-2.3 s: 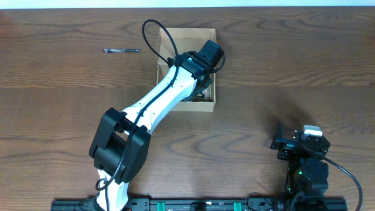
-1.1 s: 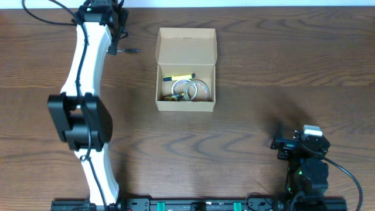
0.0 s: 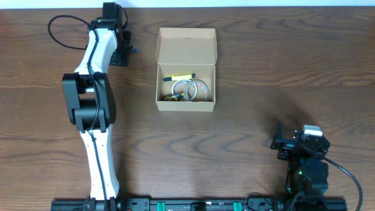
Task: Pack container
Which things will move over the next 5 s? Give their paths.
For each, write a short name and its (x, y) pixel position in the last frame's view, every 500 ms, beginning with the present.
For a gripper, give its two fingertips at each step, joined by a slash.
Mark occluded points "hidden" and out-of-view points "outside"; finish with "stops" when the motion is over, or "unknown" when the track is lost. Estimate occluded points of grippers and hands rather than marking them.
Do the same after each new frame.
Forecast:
dark pen: (121, 50) (121, 50) (121, 52) (119, 52) (130, 57) (167, 71) (186, 83) (190, 87) (193, 85) stops
robot's left gripper: (121, 62)/(123, 44) (121, 58)/(122, 47) (121, 55)/(122, 51) (122, 61)/(122, 60) (114, 37)/(114, 37) (169, 56)/(170, 56) (191, 80)/(191, 79) (193, 79)/(193, 79) (186, 90)/(198, 70) (163, 86)/(187, 66) (118, 93)/(152, 81)

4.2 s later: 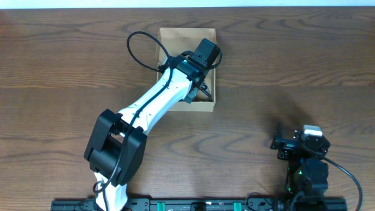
robot's left gripper: (185, 91)/(199, 68) (129, 90)/(160, 76) (118, 93)/(152, 81) (114, 91)/(148, 79) (65, 61)/(90, 34) (96, 40)/(97, 40) (119, 46)/(119, 46) (149, 49)/(149, 49) (162, 50)/(162, 49) (164, 44)/(164, 43) (161, 36)/(161, 35)
robot's right gripper: (280, 123)/(314, 127) (280, 123)/(314, 127) (280, 123)/(314, 127) (275, 110)/(311, 108) (252, 52)/(281, 47) (251, 47)/(251, 47) (236, 56)/(236, 56) (229, 56)/(229, 56) (220, 52)/(220, 52) (215, 45)/(215, 45) (213, 42)/(213, 42)

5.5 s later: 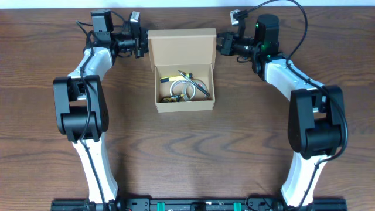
cardboard box with hinged lid: (183, 69) (184, 82) (184, 88) stops
robot's left gripper: (163, 38)/(163, 37) (161, 46)/(161, 45) (149, 74)/(150, 74) (134, 76)/(134, 76) (127, 75)/(128, 75) (101, 63)/(131, 53) (82, 101)/(118, 97) (89, 155)/(124, 156) (91, 163)/(126, 164) (82, 141)/(117, 142) (94, 143)/(125, 146)
robot's right gripper: (207, 38)/(207, 38) (202, 43)/(202, 43) (187, 67)/(187, 67) (177, 93)/(177, 93) (177, 92)/(177, 92) (169, 84)/(195, 70) (205, 90)/(232, 70) (235, 128)/(263, 108) stops

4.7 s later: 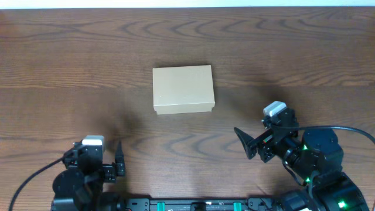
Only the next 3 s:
robot's left gripper: (85, 140)/(119, 142) (96, 145)/(127, 147) (99, 148)/(128, 150) stops
robot's right gripper: (235, 128)/(264, 108) (235, 128)/(264, 108) (235, 128)/(264, 108) (242, 137)/(271, 119) (251, 140)/(279, 135) stops

